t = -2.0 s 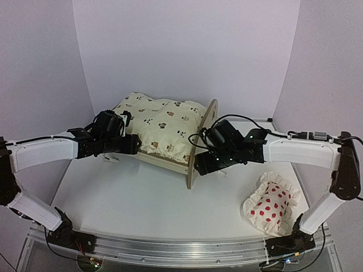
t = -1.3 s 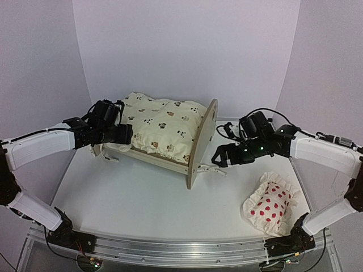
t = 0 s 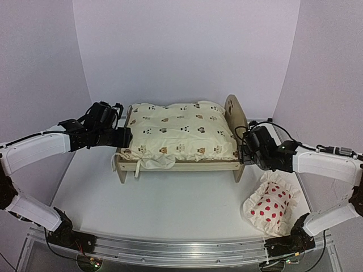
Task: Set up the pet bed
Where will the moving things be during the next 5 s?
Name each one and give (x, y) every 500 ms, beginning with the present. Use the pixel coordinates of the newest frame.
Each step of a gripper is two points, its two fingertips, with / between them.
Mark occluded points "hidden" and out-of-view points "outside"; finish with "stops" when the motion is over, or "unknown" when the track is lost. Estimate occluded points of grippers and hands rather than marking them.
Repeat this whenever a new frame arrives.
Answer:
robot's left gripper: (116, 135)/(131, 137) (117, 138)/(132, 139) (104, 135)/(121, 136) (97, 138)/(114, 138) (97, 140)/(114, 140) (102, 141)/(117, 141) (119, 141)/(131, 143) (144, 157)/(153, 160) (144, 159)/(152, 162) (142, 157)/(148, 159) (147, 160)/(149, 161)
robot's right gripper: (242, 151)/(261, 149) (243, 118)/(267, 116) (144, 123)/(163, 114) (128, 154)/(139, 139) (134, 159)/(139, 146) (139, 150)/(139, 150) (150, 124)/(150, 124) (155, 116)/(155, 116) (155, 117)/(156, 117) stops

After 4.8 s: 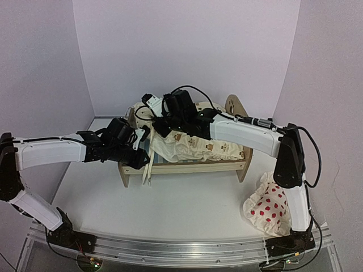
robot's left gripper: (145, 159)/(149, 161) (148, 154)/(148, 154) (136, 131)/(136, 131) (128, 126)/(128, 126) (125, 127)/(125, 127) (124, 126)/(124, 126) (127, 138)/(127, 138) (129, 155)/(131, 155) (119, 155)/(134, 156) (113, 157)/(123, 159) (117, 158)/(123, 159)
robot's right gripper: (156, 119)/(156, 119) (157, 120)/(157, 120) (155, 123)/(155, 122) (154, 123)/(154, 123) (153, 124)/(154, 124) (153, 125)/(153, 125) (152, 128)/(152, 128) (152, 133)/(152, 133) (149, 140)/(153, 137) (141, 150)/(154, 140) (145, 162)/(158, 152)

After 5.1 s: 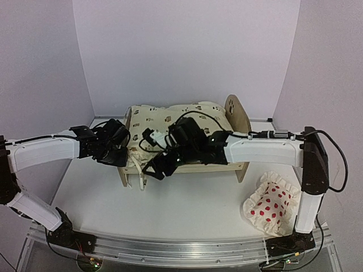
robot's left gripper: (117, 158)/(124, 159) (110, 155)/(122, 157) (99, 157)/(114, 159) (98, 156)/(113, 158) (99, 156)/(113, 158) (106, 165)/(118, 167) (113, 177)/(124, 177) (116, 183)/(125, 183) (115, 179)/(124, 179) (115, 180)/(124, 180) (117, 188)/(125, 188)
robot's right gripper: (144, 172)/(155, 161) (133, 205)/(139, 194) (127, 192)/(135, 183) (126, 186)/(130, 181) (134, 188)/(134, 188) (131, 211)/(131, 211) (127, 224)/(127, 223) (137, 235)/(140, 224) (135, 203)/(144, 191) (136, 188)/(145, 179) (144, 187)/(144, 187)

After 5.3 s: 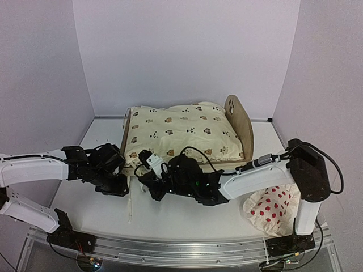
robot's left gripper: (120, 191)/(128, 192) (117, 193)/(125, 193) (122, 206)/(129, 208) (124, 207)/(131, 209) (129, 209)/(129, 209) (131, 197)/(131, 197) (136, 198)/(136, 198) (140, 211)/(140, 211) (133, 212)/(144, 214) (121, 212)/(131, 215) (121, 223)/(126, 224)
robot's right gripper: (140, 179)/(140, 179) (145, 180)/(145, 180) (156, 191)/(156, 191) (159, 190)/(159, 190) (159, 190)/(159, 190) (152, 192)/(152, 192) (140, 194)/(140, 194) (149, 198)/(155, 195) (150, 198)/(156, 194) (149, 202)/(156, 197) (146, 210)/(153, 205)

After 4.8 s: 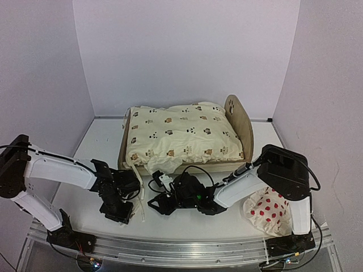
robot's left gripper: (120, 221)/(128, 223) (124, 224)/(124, 224) (125, 223)/(125, 223) (127, 221)/(127, 221) (128, 210)/(128, 210) (129, 208)/(129, 208) (128, 209)/(128, 209) (127, 208)/(127, 208) (127, 207)/(127, 207) (127, 199)/(127, 199) (135, 185)/(135, 185)
robot's right gripper: (149, 204)/(155, 199) (141, 224)/(148, 214) (138, 219)/(147, 210) (145, 212)/(145, 212) (153, 219)/(153, 219) (151, 220)/(156, 213) (143, 193)/(151, 187) (139, 189)/(148, 182) (139, 185)/(143, 181) (141, 185)/(141, 185) (145, 188)/(146, 188)

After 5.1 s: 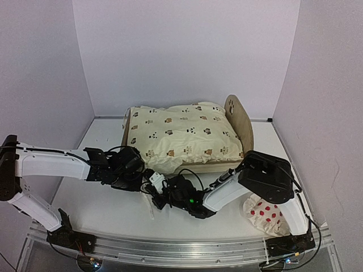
robot's left gripper: (137, 184)/(137, 184) (140, 181)/(140, 181) (141, 181)/(141, 181) (140, 181)/(140, 181) (139, 180)/(139, 180) (139, 179)/(139, 179) (140, 180)/(140, 180) (133, 180)/(144, 182) (131, 189)/(143, 192) (138, 199)/(152, 201) (141, 201)/(157, 204)
robot's right gripper: (146, 189)/(147, 187) (157, 185)/(161, 181) (148, 178)/(150, 176) (143, 181)/(147, 177) (139, 182)/(144, 176) (139, 180)/(143, 175) (138, 176)/(141, 174) (138, 171)/(138, 171) (142, 174)/(142, 174) (146, 177)/(146, 177) (148, 177)/(148, 177)

